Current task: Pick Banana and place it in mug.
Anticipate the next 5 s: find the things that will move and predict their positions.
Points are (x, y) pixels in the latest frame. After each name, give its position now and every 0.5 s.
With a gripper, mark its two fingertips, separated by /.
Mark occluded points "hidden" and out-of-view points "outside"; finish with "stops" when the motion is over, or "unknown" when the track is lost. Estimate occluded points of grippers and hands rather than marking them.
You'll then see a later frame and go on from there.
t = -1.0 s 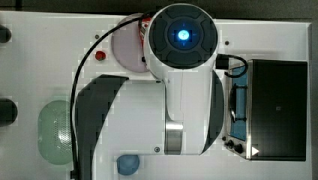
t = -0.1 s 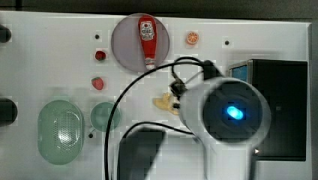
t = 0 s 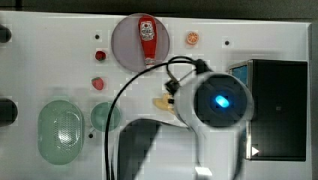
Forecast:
yellow peeled banana: (168, 103) hidden hidden hidden hidden hidden hidden (112, 115) hidden hidden hidden
gripper: (194, 117)/(174, 93) (170, 123)/(154, 109) (173, 114)/(157, 103) (174, 111)/(163, 104) (169, 111)/(163, 107) (176, 110)/(167, 104) (149, 105)/(137, 97) (106, 128)/(96, 121) (91, 127)/(83, 120) (110, 124)/(98, 111) (110, 121)/(93, 103)

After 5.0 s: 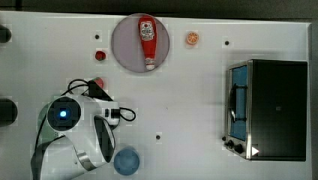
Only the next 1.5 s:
gripper: (110, 121)/(93, 103) (126, 123)/(110, 102) (186, 114)/(167, 80) (203, 127)/(182, 96)

